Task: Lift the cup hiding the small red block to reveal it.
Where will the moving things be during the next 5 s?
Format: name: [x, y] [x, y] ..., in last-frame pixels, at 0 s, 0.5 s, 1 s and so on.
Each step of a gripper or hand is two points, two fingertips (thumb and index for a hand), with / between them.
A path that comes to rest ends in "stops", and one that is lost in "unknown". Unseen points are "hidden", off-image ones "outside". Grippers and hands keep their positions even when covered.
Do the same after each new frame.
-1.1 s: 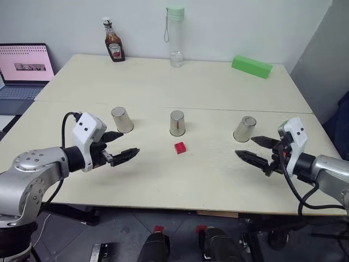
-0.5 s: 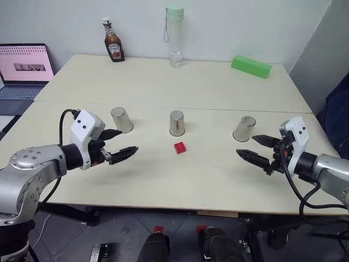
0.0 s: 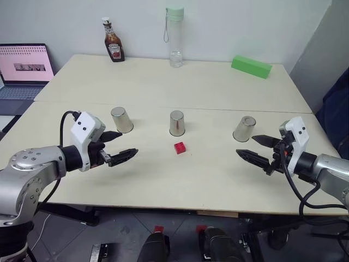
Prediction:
steel cup: [177, 123] [177, 123] [177, 125] [178, 127] [189, 123] [220, 120] [241, 129] [241, 129] [241, 129] [242, 128] [250, 127]
steel cup: [244, 129] [244, 129] [244, 129] [244, 129] [233, 129] [184, 128] [174, 125] stops
small red block: [180, 148] [180, 148] [180, 148] [180, 148] hidden hidden hidden hidden hidden hidden [238, 134]
left gripper: [123, 134]/[139, 150] [123, 134]/[139, 150] [123, 134]/[138, 150] [122, 134]/[138, 150] [121, 134]/[137, 150] [121, 133]/[137, 149] [121, 132]/[138, 148] [128, 130]/[144, 147] [159, 129]/[172, 150] [179, 132]/[192, 156] [180, 131]/[192, 154]
right gripper: [251, 137]/[236, 150] [251, 137]/[236, 151] [250, 138]/[234, 151] [249, 137]/[233, 150] [248, 137]/[232, 149] [247, 137]/[232, 150] [245, 138]/[231, 152] [249, 139]/[233, 151] [255, 132]/[236, 139] [251, 126]/[232, 129] [259, 122]/[241, 125]
hand on the left: outside outside [257, 101]/[243, 110] [187, 134]/[168, 133] [196, 131]/[179, 126] [226, 126]/[210, 122] [254, 125]/[238, 122] [282, 106]/[272, 103] outside outside outside
hand on the right: outside outside outside outside [247, 121]/[235, 138] [190, 130]/[177, 138] [200, 135]/[187, 143] [278, 164]/[267, 174] outside outside outside

